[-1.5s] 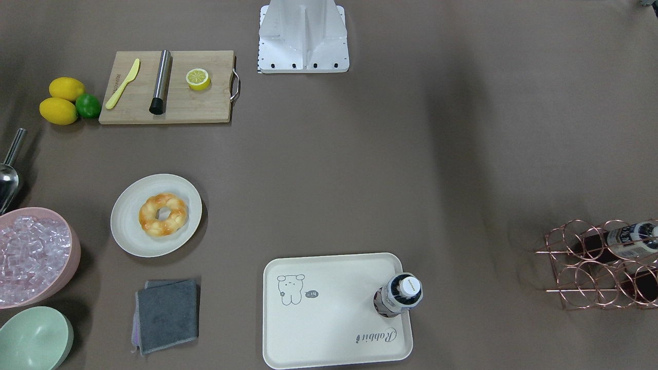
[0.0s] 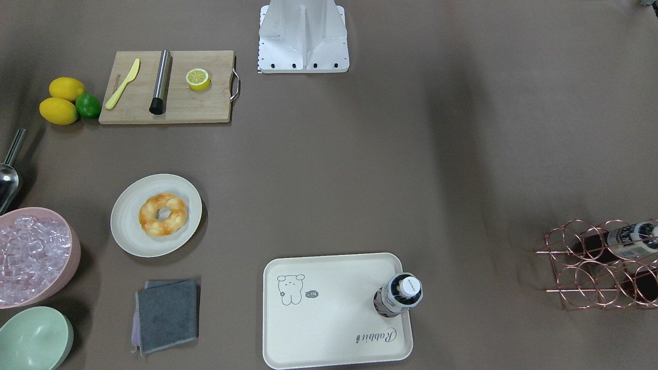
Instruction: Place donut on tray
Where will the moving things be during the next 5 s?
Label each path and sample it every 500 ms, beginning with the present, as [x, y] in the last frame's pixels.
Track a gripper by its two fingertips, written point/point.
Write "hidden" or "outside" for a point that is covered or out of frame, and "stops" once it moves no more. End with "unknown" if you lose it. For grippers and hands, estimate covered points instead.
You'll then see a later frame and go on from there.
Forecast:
black robot gripper: outside outside outside [119, 183]/[121, 190] [135, 189]/[135, 196] [143, 193]/[142, 200] [142, 195]/[141, 202] [141, 197]/[141, 204] [139, 199]/[140, 205] [133, 201]/[133, 203] [133, 201]/[133, 203]

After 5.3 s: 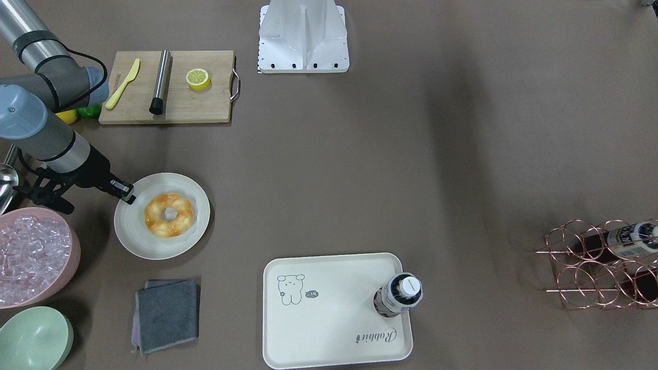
round white plate: [162, 216] [198, 224] [240, 242] [282, 261] [316, 281] [323, 298] [325, 301] [327, 304] stops
golden donut: [169, 215] [205, 223] [247, 241] [289, 260] [322, 280] [328, 297] [330, 300] [332, 303] stops
black robot gripper: [133, 200]/[133, 202] [166, 203]/[166, 205] [210, 218]/[210, 220] [255, 234]/[255, 236] [292, 249]/[292, 252] [305, 262]/[305, 264] [308, 264]/[308, 266] [310, 266]/[310, 268] [303, 260]/[308, 267] [282, 251]/[290, 262] [208, 230]/[211, 240]

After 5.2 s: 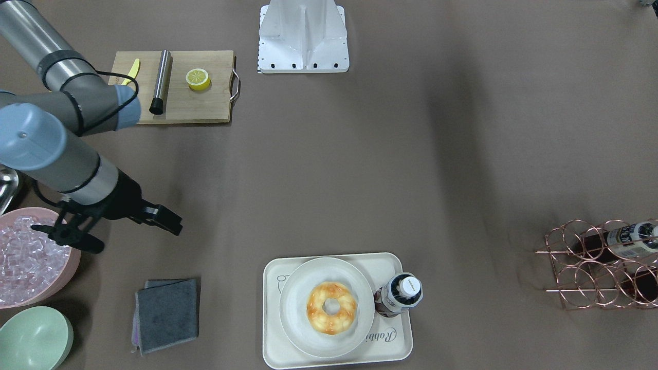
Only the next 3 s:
black robot gripper: [178, 222]/[179, 231] [106, 201]/[109, 211] outside outside outside outside outside

